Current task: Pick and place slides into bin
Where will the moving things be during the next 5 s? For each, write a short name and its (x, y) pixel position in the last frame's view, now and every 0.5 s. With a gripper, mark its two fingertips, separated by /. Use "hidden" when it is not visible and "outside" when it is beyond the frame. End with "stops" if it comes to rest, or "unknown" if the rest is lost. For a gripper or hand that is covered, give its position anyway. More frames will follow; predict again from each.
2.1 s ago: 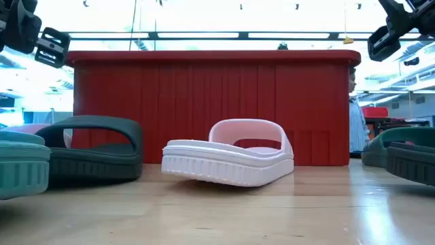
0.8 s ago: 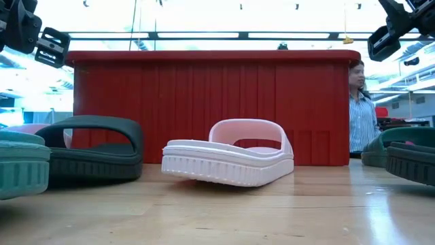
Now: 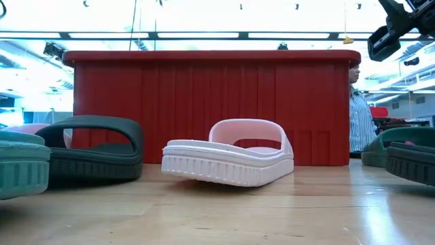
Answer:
green slide sandal: (406, 147) (406, 147) (406, 147) (406, 147) (406, 147) (406, 147) (406, 147) (404, 146) (409, 142) hidden (220, 8)
right gripper: outside outside outside outside outside outside (416, 127)/(433, 128) (418, 140)/(432, 140) (425, 122)/(432, 124) outside (209, 41)/(214, 40)

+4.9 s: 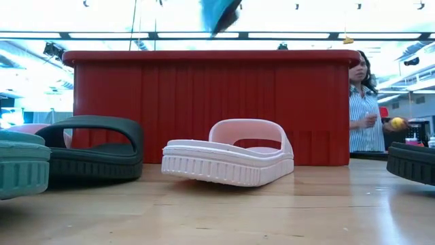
left gripper: outside outside outside outside outside outside (156, 27)/(160, 25) (162, 73)/(169, 73) (170, 112)/(184, 112) (179, 124)/(195, 124) (183, 118)/(198, 118)
right gripper: (215, 31)/(220, 30) (185, 80)/(192, 80) (180, 98)/(191, 98) (174, 106)/(190, 107) (167, 76)/(187, 79) outside outside outside outside outside outside

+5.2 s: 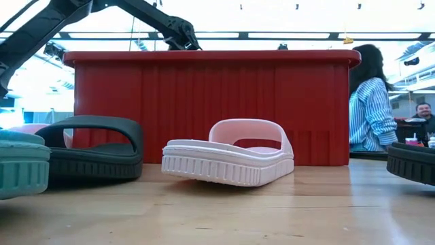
left gripper: (184, 114)/(198, 114) (184, 114)/(198, 114) (182, 122)/(196, 122) (182, 124)/(195, 124) (182, 125)/(195, 125) outside outside outside outside outside outside

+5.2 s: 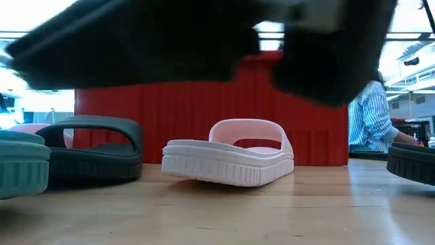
green slide sandal: (19, 165) (14, 165) (13, 165) (17, 169) (20, 173) hidden hidden hidden hidden hidden (5, 177)
right gripper: (5, 50)/(12, 67) (0, 97)/(12, 140) (0, 110)/(4, 161) (0, 128)/(2, 159) (0, 146)/(0, 157) outside outside outside outside outside outside

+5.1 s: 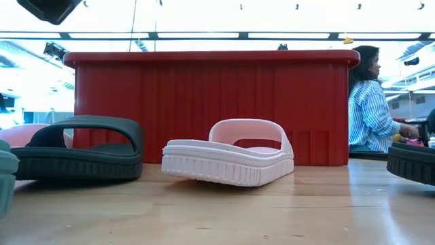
green slide sandal: (5, 177) (4, 179) (3, 181) (2, 189) (7, 189) (58, 125) (137, 37) (196, 29) (195, 29) (200, 49) (201, 60)
black slide sandal: (73, 150) (73, 150) (73, 150) (73, 150) (78, 150) (106, 150) (124, 150) stops
right gripper: outside outside (0, 150)/(0, 191) (0, 154)/(0, 193) (0, 152)/(0, 178) (0, 143)/(0, 158) outside outside outside (188, 25)/(197, 24) (171, 52)/(189, 58)

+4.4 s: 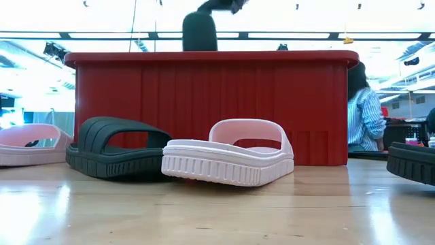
green slide sandal: (200, 46) (201, 60) hidden hidden hidden hidden hidden hidden hidden hidden hidden
left gripper: outside outside outside outside outside outside outside outside (205, 93)/(213, 91) (198, 120)/(208, 118) (203, 120)/(213, 118)
right gripper: (193, 19)/(200, 16) (170, 50)/(188, 56) (177, 63)/(194, 69) (184, 76)/(201, 82) (187, 79)/(205, 84) (191, 82)/(209, 87) outside outside outside (283, 8)/(287, 10) (284, 11)/(287, 13)

